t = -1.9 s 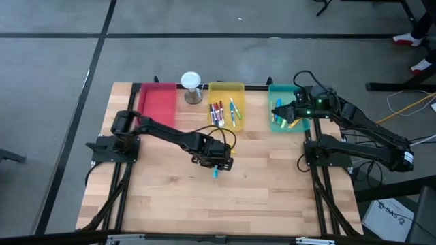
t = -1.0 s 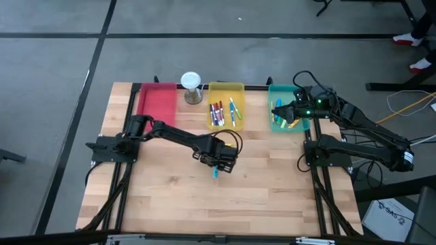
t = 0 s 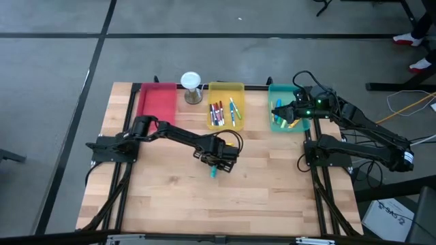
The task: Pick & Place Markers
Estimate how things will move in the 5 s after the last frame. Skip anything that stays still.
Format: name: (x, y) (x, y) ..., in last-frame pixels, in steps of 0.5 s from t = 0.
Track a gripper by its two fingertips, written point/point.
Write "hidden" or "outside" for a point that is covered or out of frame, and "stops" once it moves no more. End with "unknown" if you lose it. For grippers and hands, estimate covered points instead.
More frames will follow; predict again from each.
teal marker: (216, 166) (215, 165) (216, 163) (214, 146) (214, 120) (221, 108) (225, 100) (228, 100) stops
robot's left gripper: (212, 163)/(218, 166) (214, 165)/(215, 166) (216, 164)/(218, 165) (216, 145)/(218, 146) (213, 121)/(215, 123) (223, 105)/(224, 107) (227, 96)/(228, 98) (230, 99)/(231, 101) stops
robot's right gripper: (272, 111)/(275, 109) (272, 111)/(275, 109) (272, 111)/(275, 109) (272, 111)/(275, 109) (271, 109)/(274, 107) (270, 110)/(270, 106) (265, 112)/(262, 106) (251, 117)/(248, 110) (241, 117)/(238, 109) (228, 116)/(225, 108) (222, 117)/(219, 110)

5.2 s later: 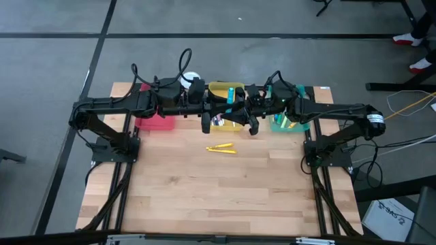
teal marker: (230, 103) (229, 102) (229, 102) (237, 100) (250, 96) (266, 91) (279, 93) (285, 101) (287, 105) stops
robot's left gripper: (231, 101)/(232, 104) (231, 101)/(232, 104) (229, 95)/(232, 105) (215, 97)/(219, 107) (204, 97)/(209, 107) (203, 93)/(208, 101) (206, 96)/(210, 103) (211, 102)/(214, 109) (211, 103)/(215, 110) (211, 104)/(215, 111) (216, 121)/(218, 129)
robot's right gripper: (221, 116)/(219, 111) (221, 115)/(220, 112) (221, 115)/(220, 113) (227, 116)/(227, 114) (243, 105)/(244, 103) (261, 96)/(263, 94) (279, 99)/(282, 98) (284, 112)/(286, 111) (285, 112)/(290, 110) (281, 114)/(293, 111) (264, 119)/(272, 115)

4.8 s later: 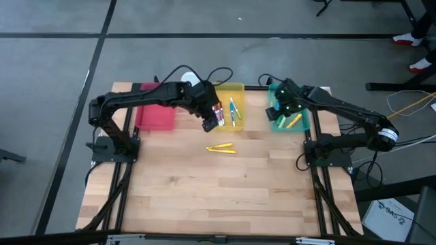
yellow marker: (222, 151) (222, 151) (222, 151) (222, 151) (222, 151) (222, 151) (222, 151) (222, 152) (222, 152) (228, 146) (228, 139)
robot's left gripper: (214, 113)/(217, 121) (216, 128)/(219, 137) (222, 140)/(223, 149) (226, 149)/(224, 157) (224, 150)/(223, 158) (224, 148)/(223, 156) (223, 150)/(223, 156) (223, 154)/(222, 155) (223, 153)/(223, 154) (230, 147)/(230, 148) (231, 140)/(231, 141)
robot's right gripper: (269, 116)/(279, 113) (260, 119)/(266, 113) (268, 107)/(273, 99) (269, 106)/(274, 98) (269, 106)/(274, 98) (269, 106)/(274, 98) (269, 106)/(274, 98) (269, 105)/(275, 97) (269, 105)/(275, 97) (268, 103)/(274, 96) (271, 101)/(276, 93)

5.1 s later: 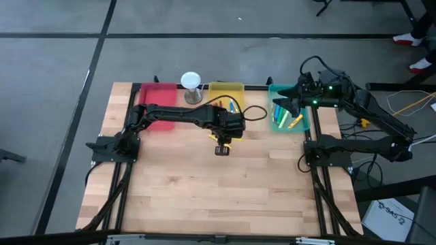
yellow marker: (228, 137) (228, 134) (230, 115) (232, 96) (233, 98) (234, 101) (235, 102) (236, 102) (237, 102) (241, 102) (246, 102)
robot's left gripper: (230, 140)/(229, 141) (231, 138)/(231, 139) (234, 116)/(234, 117) (233, 95)/(233, 96) (234, 97)/(234, 98) (234, 100)/(234, 101) (237, 101)/(237, 103) (238, 101)/(238, 103) (238, 102)/(238, 103) (238, 103)/(237, 107) (237, 101)/(235, 113)
robot's right gripper: (273, 100)/(277, 93) (274, 100)/(279, 92) (274, 99)/(278, 91) (268, 100)/(267, 88) (247, 112)/(245, 98) (230, 115)/(227, 101) (227, 114)/(225, 99) (226, 113)/(225, 102) (226, 110)/(225, 106) stops

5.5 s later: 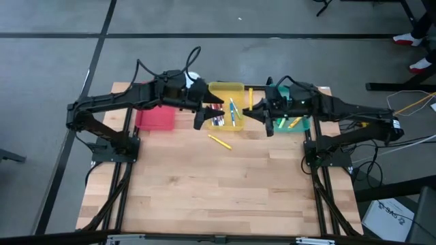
yellow marker: (251, 102) (264, 94) (277, 85) (284, 84) (282, 93) (279, 102) (276, 108) (274, 109) (272, 111) stops
robot's left gripper: (224, 103)/(224, 113) (223, 104)/(224, 114) (223, 104)/(224, 114) (222, 102)/(224, 112) (222, 102)/(224, 112) (222, 102)/(224, 112) (222, 102)/(224, 112) (222, 102)/(224, 112) (223, 104)/(224, 114) (230, 129)/(228, 141) (228, 139)/(225, 149)
robot's right gripper: (242, 112)/(242, 110) (254, 106)/(255, 105) (272, 90)/(273, 89) (283, 95)/(284, 95) (285, 106)/(286, 106) (282, 112)/(283, 112) (280, 115)/(281, 116) (275, 116)/(279, 116) (269, 111)/(274, 111) (274, 106)/(276, 104) (275, 108)/(276, 106)

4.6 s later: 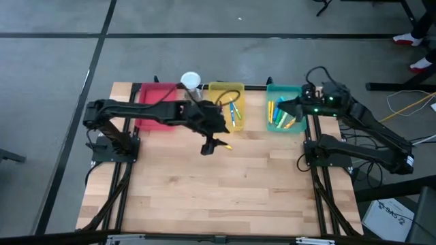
yellow marker: (219, 142) (219, 142) (219, 142) (219, 142) (219, 142) (218, 143) (217, 145) (217, 138) (218, 130) (219, 122) (224, 118)
robot's left gripper: (229, 133)/(227, 144) (227, 138)/(224, 148) (226, 139)/(221, 148) (223, 140)/(219, 148) (221, 140)/(218, 148) (216, 143)/(214, 148) (214, 147)/(213, 148) (215, 145)/(215, 146) (217, 137)/(217, 138) (220, 122)/(220, 123) (230, 117)/(229, 118)
robot's right gripper: (275, 106)/(277, 103) (274, 108)/(276, 105) (269, 111)/(271, 109) (269, 112)/(271, 110) (269, 112)/(271, 109) (269, 112)/(271, 109) (269, 111)/(271, 109) (269, 111)/(271, 109) (268, 109)/(270, 107) (267, 104)/(267, 101) (264, 108)/(262, 103)

